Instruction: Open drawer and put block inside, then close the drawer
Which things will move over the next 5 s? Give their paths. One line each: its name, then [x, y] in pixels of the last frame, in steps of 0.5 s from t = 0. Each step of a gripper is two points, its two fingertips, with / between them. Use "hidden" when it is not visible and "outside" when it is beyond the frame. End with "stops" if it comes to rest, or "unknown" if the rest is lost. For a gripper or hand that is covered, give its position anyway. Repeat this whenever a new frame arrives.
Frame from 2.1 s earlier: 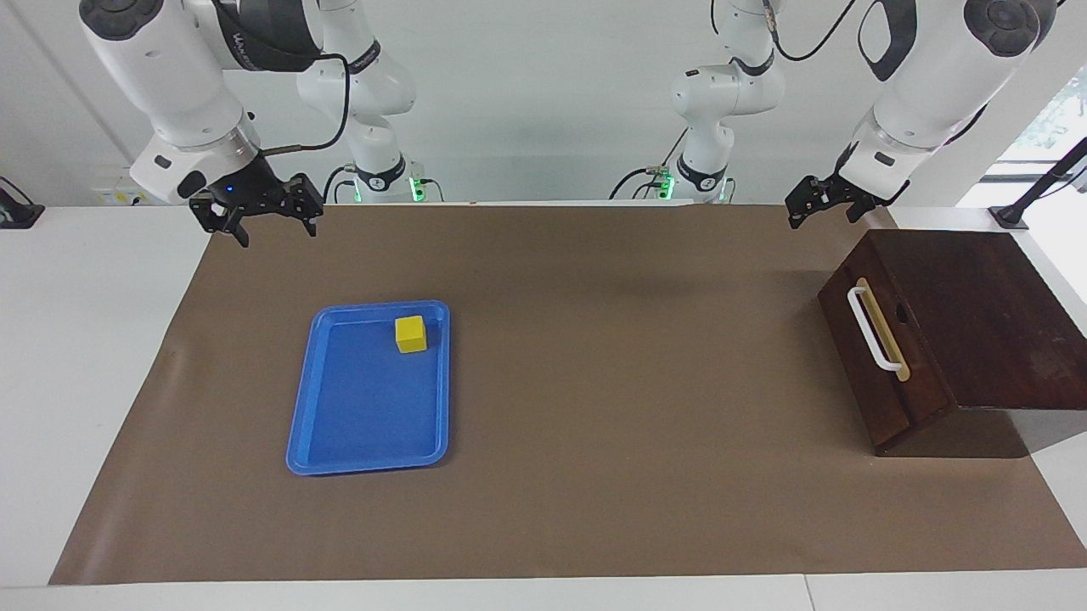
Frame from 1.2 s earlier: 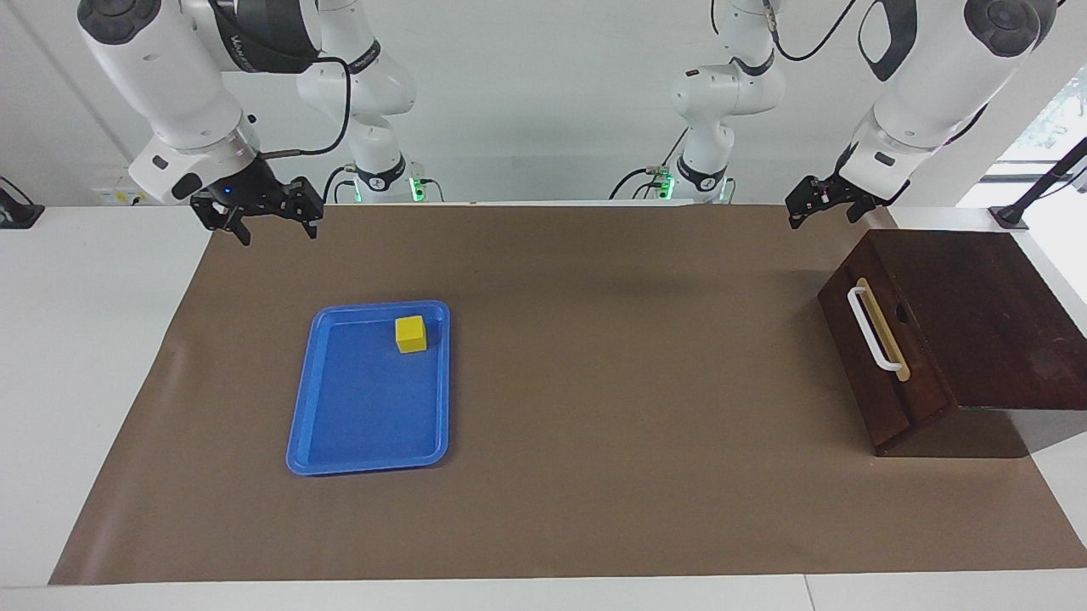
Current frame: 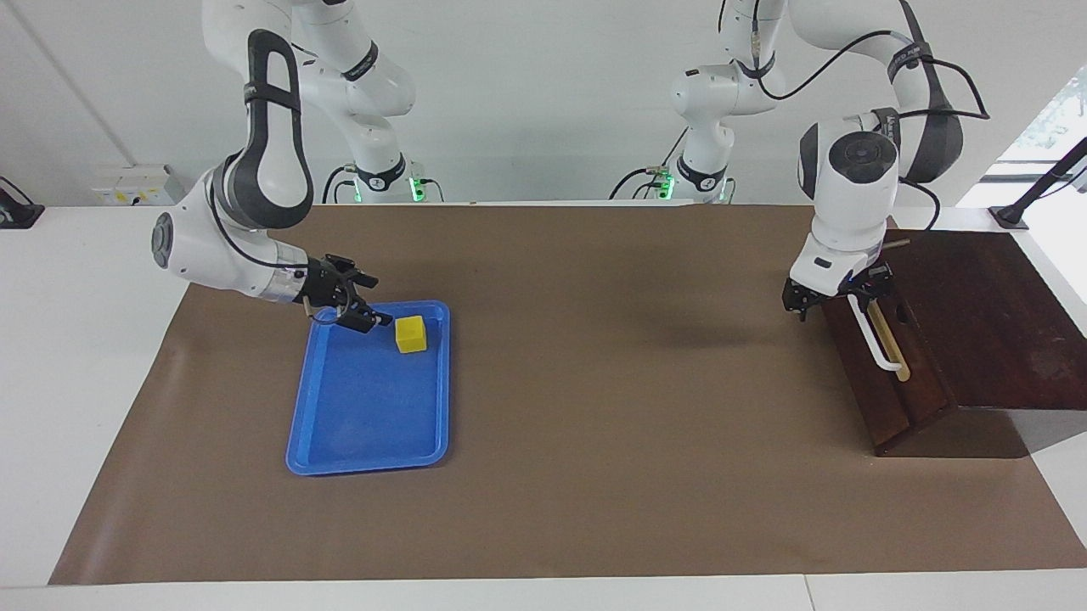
yellow block: [411, 334] [411, 334] [411, 334] [411, 334] [411, 334] [409, 333] [432, 330] [504, 317] [579, 307] [595, 305] [596, 303]
wooden drawer with white handle: [890, 334] [890, 334] [888, 334] [872, 334] [851, 334] stops
robot's left gripper: [803, 315]/[859, 306] [829, 339]/[884, 330] [823, 346]/[878, 339] [764, 354]/[816, 345] [732, 352]/[783, 342] [724, 342]/[773, 327] [716, 329]/[750, 299] [707, 338]/[712, 297] [658, 343]/[647, 302] [628, 331]/[616, 291] [613, 328]/[602, 291]
robot's right gripper: [376, 285]/[389, 319] [389, 309]/[397, 347] [395, 316]/[401, 354] [401, 314]/[408, 352] [402, 315]/[409, 351] [407, 324]/[412, 344] [409, 326]/[414, 347] [501, 304]/[508, 329] [582, 291]/[587, 315] [591, 291]/[595, 316] [592, 290]/[597, 315]

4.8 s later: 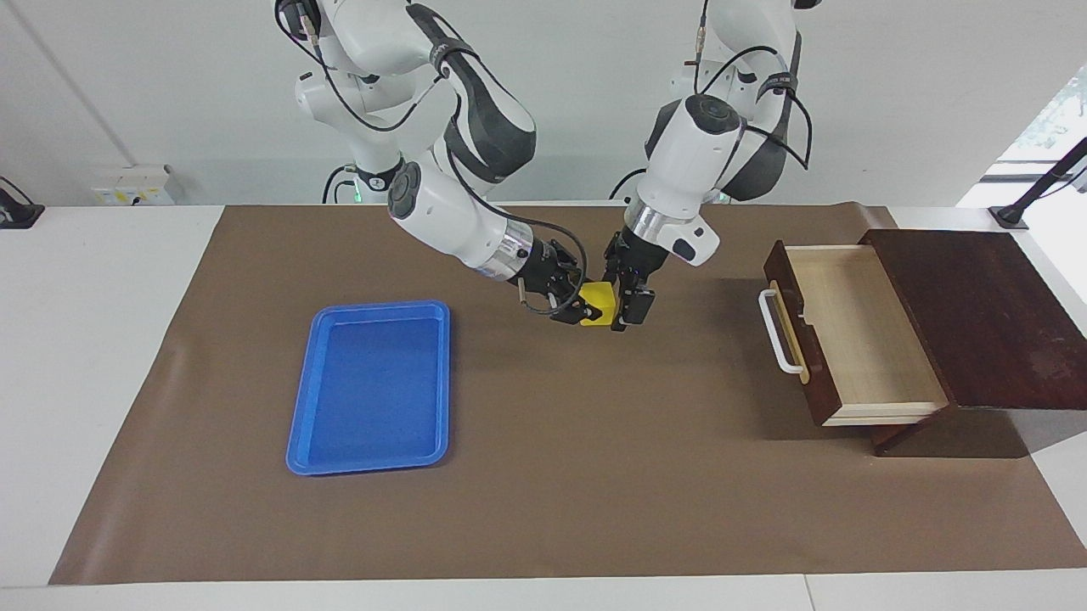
yellow block: [596, 304] [596, 302] [596, 301] [656, 306] [835, 296] [857, 310] [848, 322] [851, 322] [862, 322] [890, 322] hidden
wooden drawer with white handle: [846, 334] [846, 334] [846, 334] [846, 334] [846, 334] [846, 334] [846, 334] [846, 334] [854, 334] [873, 334] [880, 334]
robot's left gripper: [619, 330]/[606, 291] [609, 326]/[602, 304] [608, 326]/[602, 304] [670, 332]/[662, 308] [853, 318]/[836, 294] [873, 329]/[856, 306] [874, 333]/[848, 293] [801, 344]/[784, 299] [811, 356]/[795, 313] [871, 352]/[851, 309] [902, 347]/[884, 304]
robot's right gripper: [592, 290]/[597, 315] [592, 290]/[597, 314] [590, 287]/[596, 317] [573, 283]/[580, 327] [482, 280]/[497, 321] [368, 272]/[415, 284] [285, 264]/[346, 255] [253, 225]/[317, 218] [249, 239]/[311, 233] stops

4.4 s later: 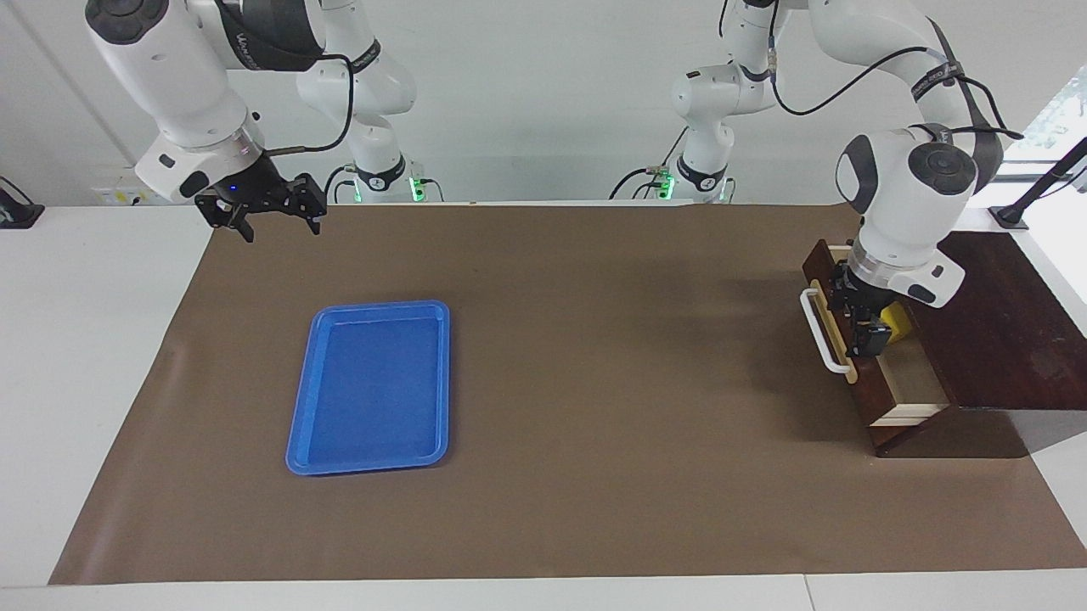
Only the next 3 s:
robot's left gripper: [854, 354]/[836, 311] [898, 347]/[880, 305] [899, 347]/[884, 305] [863, 310]/[873, 270] [816, 256]/[858, 233] [796, 244]/[845, 234] [801, 242]/[852, 233]

